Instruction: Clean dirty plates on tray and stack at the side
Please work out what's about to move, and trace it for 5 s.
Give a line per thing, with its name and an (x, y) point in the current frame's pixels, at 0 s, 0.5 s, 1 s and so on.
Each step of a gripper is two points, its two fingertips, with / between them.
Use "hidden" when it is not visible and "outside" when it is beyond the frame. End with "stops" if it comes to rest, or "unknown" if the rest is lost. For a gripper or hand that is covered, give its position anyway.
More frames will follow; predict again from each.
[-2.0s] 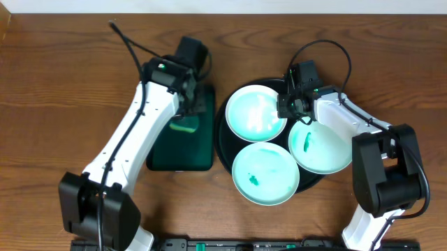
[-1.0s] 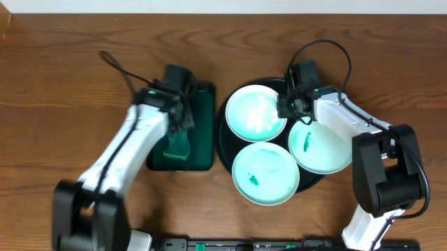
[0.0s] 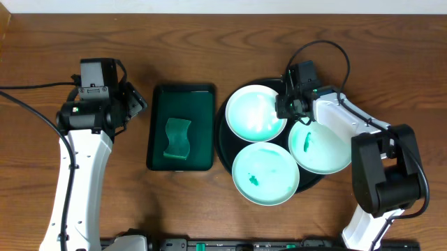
white plate: (256, 113) (256, 113) (256, 113) (256, 114) (256, 114) (256, 114) (257, 102) (233, 93) (202, 91) (194, 75) (186, 66)
robot's right gripper: (277, 108)/(287, 108) (277, 109)/(287, 108) (281, 108)/(283, 108) (283, 107)/(283, 107) (283, 108)/(283, 108) (284, 111)/(284, 111) (287, 98)/(287, 98) (266, 82)/(266, 82) (231, 79)/(231, 79) (223, 62)/(223, 62) (208, 48)/(208, 48)

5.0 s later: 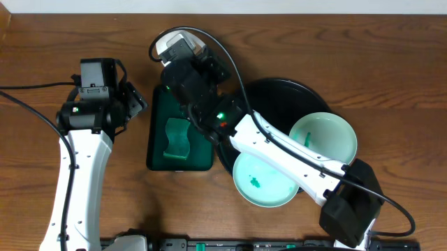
white plate: (186, 66) (182, 65) (180, 65) (181, 66) (184, 65) (192, 70) (201, 76) (209, 83) (260, 82) (324, 84) (379, 100)
robot's right gripper: (208, 48)/(208, 48) (196, 48)/(196, 48) (195, 49)/(195, 49) (195, 50)/(195, 50) (199, 49)/(199, 49) (206, 53)/(206, 53) (216, 66)/(216, 66) (236, 71)/(236, 71) (283, 73)/(283, 73) (363, 87)/(363, 87) (418, 113)/(418, 113)

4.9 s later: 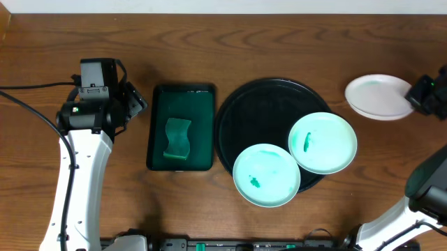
white plate: (380, 97) (376, 111) (374, 110) stops
mint plate with green streak: (322, 143) (322, 143) (322, 143) (322, 143) (322, 143) (322, 143) (321, 142) (310, 125) (304, 115) stops
robot's right gripper: (415, 108)/(415, 108) (401, 123)/(412, 133) (390, 95)/(407, 106) (345, 125)/(367, 129) (351, 144)/(372, 149) (358, 145)/(364, 147) (355, 145)/(356, 146) (350, 138)/(350, 138) (331, 103)/(331, 103) (315, 94)/(322, 95) (319, 103)/(330, 105)

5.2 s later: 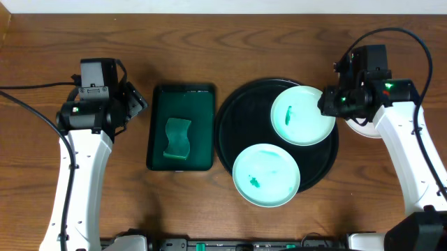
robot's right gripper: (319, 104)/(330, 106) (318, 110)/(332, 112) (317, 118)/(332, 120) (314, 126)/(330, 128) (314, 127)/(331, 130) (314, 129)/(332, 132) (314, 130)/(332, 133) (313, 132)/(332, 135) (304, 135)/(324, 137) stops

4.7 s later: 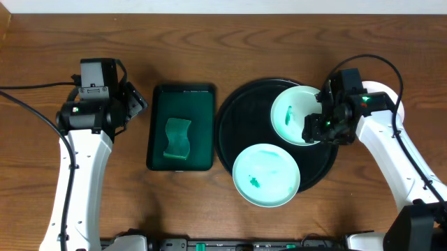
mint plate with green streak: (303, 116) (303, 116) (303, 116) (303, 116) (303, 116) (303, 116) (303, 116) (304, 114) (308, 103) (312, 93) (313, 91)
mint plate with green blot: (266, 176) (266, 176) (266, 176) (266, 176) (266, 176) (266, 176) (266, 176) (267, 173) (273, 158) (279, 142) (280, 141)
robot's right gripper: (303, 136)/(324, 138) (303, 137)/(324, 139) (297, 147)/(318, 148) (296, 147)/(317, 147) (295, 146)/(317, 147) (294, 148)/(315, 149) (294, 158)/(312, 159) (291, 165)/(294, 165) (299, 155)/(299, 155) (310, 142)/(310, 142) (312, 143)/(314, 143)

